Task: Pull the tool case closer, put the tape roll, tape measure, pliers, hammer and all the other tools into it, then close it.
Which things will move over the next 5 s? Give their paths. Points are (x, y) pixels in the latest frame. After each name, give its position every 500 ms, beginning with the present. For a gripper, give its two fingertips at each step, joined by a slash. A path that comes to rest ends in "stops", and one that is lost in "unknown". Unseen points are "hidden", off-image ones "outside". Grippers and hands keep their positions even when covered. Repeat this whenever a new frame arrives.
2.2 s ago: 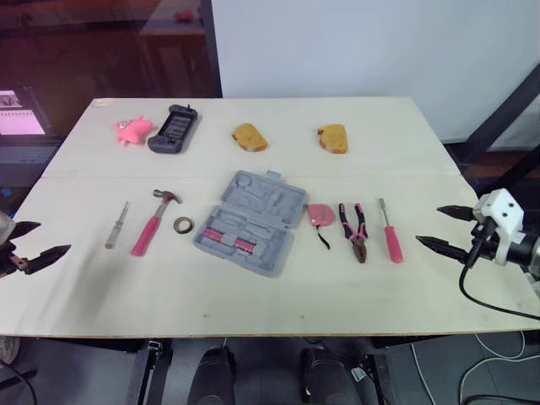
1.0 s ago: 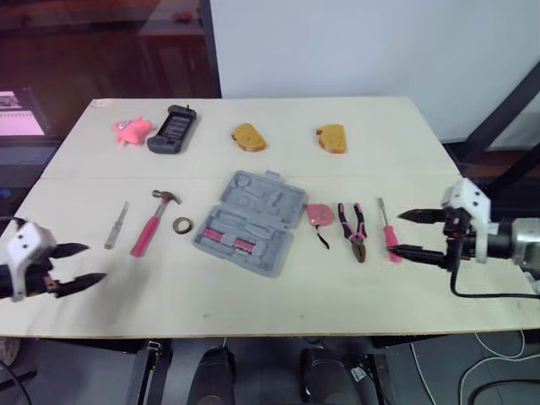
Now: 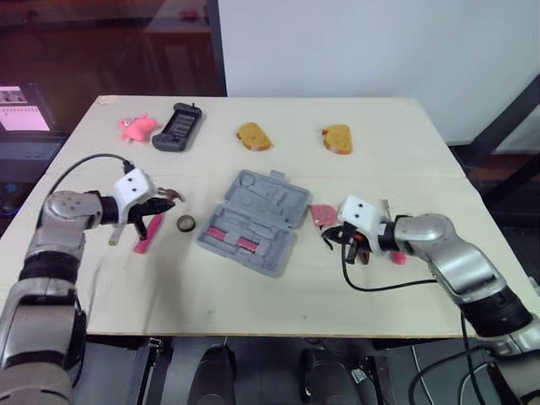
grey tool case: (252, 223) (252, 223) (252, 223) (252, 223) (253, 230) (254, 237) (254, 245) (253, 253) (252, 263) (253, 274) (254, 283)
left gripper: (175, 203)/(170, 208) (202, 204)/(199, 207) (212, 198)/(208, 202) (223, 201)/(219, 205) (222, 212)/(219, 216) (221, 223)/(218, 226) (220, 234)/(216, 238) (216, 245)/(212, 248) (212, 255)/(209, 259) (211, 266)/(208, 270) (213, 275)/(210, 278)
right gripper: (325, 230)/(321, 235) (314, 231)/(311, 234) (309, 230)/(306, 233) (305, 232)/(303, 235) (301, 235)/(299, 238) (297, 237)/(294, 240) (294, 241)/(291, 244) (293, 248)/(289, 250) (291, 255)/(288, 258) (293, 264)/(290, 266) (297, 273)/(293, 276)

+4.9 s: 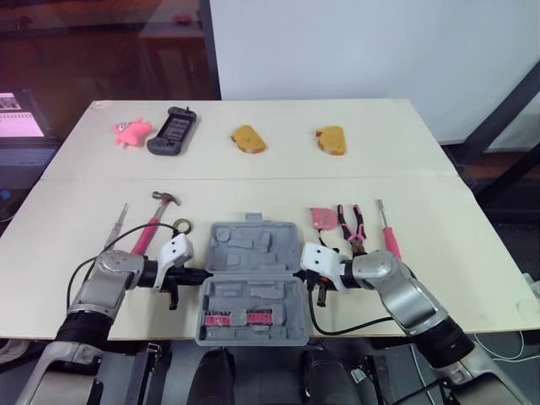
grey tool case: (254, 283) (256, 287) (255, 292) stops
left gripper: (213, 274)/(209, 278) (214, 278)/(211, 281) (213, 283)/(209, 287) (203, 280)/(202, 286) (159, 255)/(168, 274) (94, 245)/(113, 269) (70, 240)/(97, 261) (71, 263)/(106, 276) (100, 262)/(130, 272) (147, 231)/(161, 244) (181, 214)/(185, 230)
right gripper: (296, 273)/(293, 275) (299, 276)/(295, 279) (298, 282)/(295, 285) (309, 279)/(306, 287) (355, 257)/(348, 281) (408, 239)/(393, 268) (398, 221)/(384, 252) (339, 199)/(336, 240) (313, 197)/(313, 241) (315, 203)/(310, 245) (318, 207)/(310, 247)

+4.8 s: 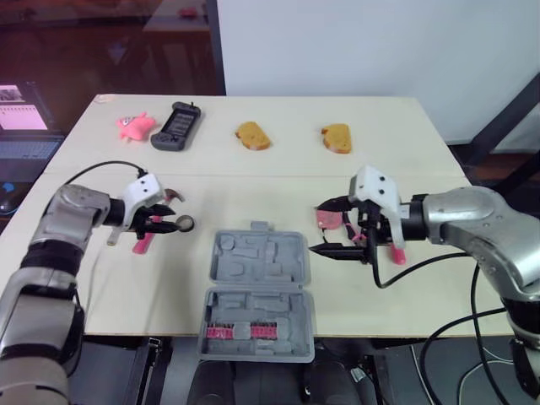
black tape roll: (183, 225) (183, 225) (185, 223) (211, 211) (221, 216) (225, 228) (229, 239) stops
left gripper: (175, 212)/(181, 227) (189, 218)/(192, 235) (189, 221)/(190, 229) (212, 212)/(215, 219) (223, 218)/(225, 226) (229, 227)/(229, 236) (235, 237)/(234, 247) (230, 221)/(226, 237) (233, 216)/(232, 232) (235, 231)/(235, 240) (237, 239)/(235, 245)
right gripper: (316, 208)/(309, 248) (321, 205)/(311, 246) (326, 204)/(315, 244) (333, 220)/(322, 261) (336, 224)/(324, 264) (337, 224)/(325, 263) (339, 224)/(326, 262) (341, 221)/(328, 260) stops

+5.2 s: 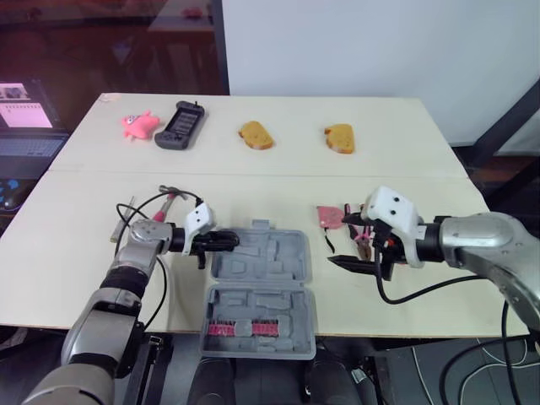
pink tape measure: (324, 218) (324, 218) (324, 218) (324, 218) (324, 218) (324, 218) (324, 218) (324, 218) (328, 244) (332, 270) (335, 291)
left gripper: (238, 240)/(235, 246) (159, 202)/(174, 227) (105, 215)/(128, 236) (75, 225)/(103, 245) (140, 223)/(160, 251) (205, 220)/(217, 256) (200, 221)/(214, 257) (196, 223)/(211, 257) (205, 228)/(218, 263) (213, 233)/(225, 268) (219, 238)/(230, 273)
right gripper: (341, 220)/(327, 258) (376, 235)/(359, 267) (415, 235)/(392, 261) (437, 235)/(410, 256) (391, 232)/(366, 248) (345, 230)/(322, 240) (338, 225)/(321, 233) (331, 221)/(319, 226) (337, 250)/(325, 256) (342, 279)/(331, 285) (347, 299)/(335, 309)

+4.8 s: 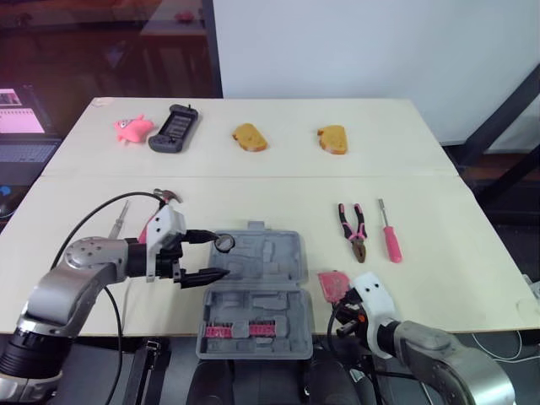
pink tape measure: (334, 286) (335, 296) (335, 296) (335, 296) (335, 296) (331, 268) (320, 248) (304, 247) (288, 245) (281, 243) (280, 241)
left gripper: (219, 236)/(229, 272) (219, 240)/(230, 276) (215, 246)/(224, 284) (200, 254)/(208, 297) (191, 263)/(198, 309) (187, 267)/(194, 313) (183, 269)/(192, 314) (179, 273)/(191, 317) (175, 276)/(189, 319) (176, 275)/(191, 317) (179, 270)/(194, 311)
right gripper: (346, 297)/(335, 303) (352, 303)/(337, 319) (363, 308)/(344, 336) (343, 286)/(342, 323) (331, 279)/(335, 315) (326, 252)/(325, 284) (316, 234)/(313, 263) (303, 234)/(298, 260) (290, 234)/(283, 258) (282, 229)/(275, 253) (277, 221)/(272, 246)

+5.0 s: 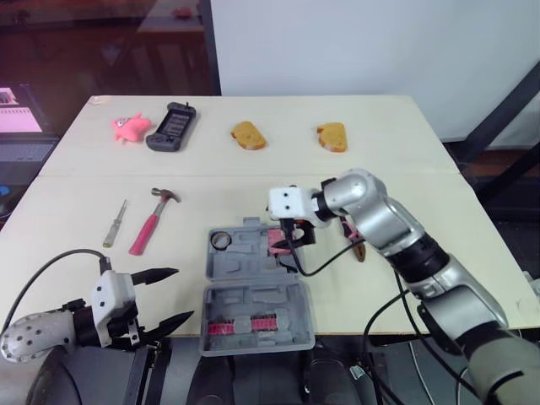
left gripper: (179, 270)/(194, 311) (180, 267)/(194, 308) (179, 268)/(193, 309) (158, 260)/(176, 296) (109, 256)/(135, 283) (57, 268)/(89, 288) (84, 248)/(112, 270) (185, 223)/(197, 260) (211, 225)/(217, 269) (209, 229)/(217, 274) (207, 230)/(215, 274)
right gripper: (277, 221)/(272, 246) (281, 227)/(279, 242) (283, 232)/(282, 241) (302, 213)/(296, 234) (359, 202)/(340, 231) (435, 223)/(403, 243) (446, 217)/(413, 237) (389, 218)/(362, 242) (380, 230)/(350, 245) (367, 228)/(346, 241) (359, 230)/(343, 241)

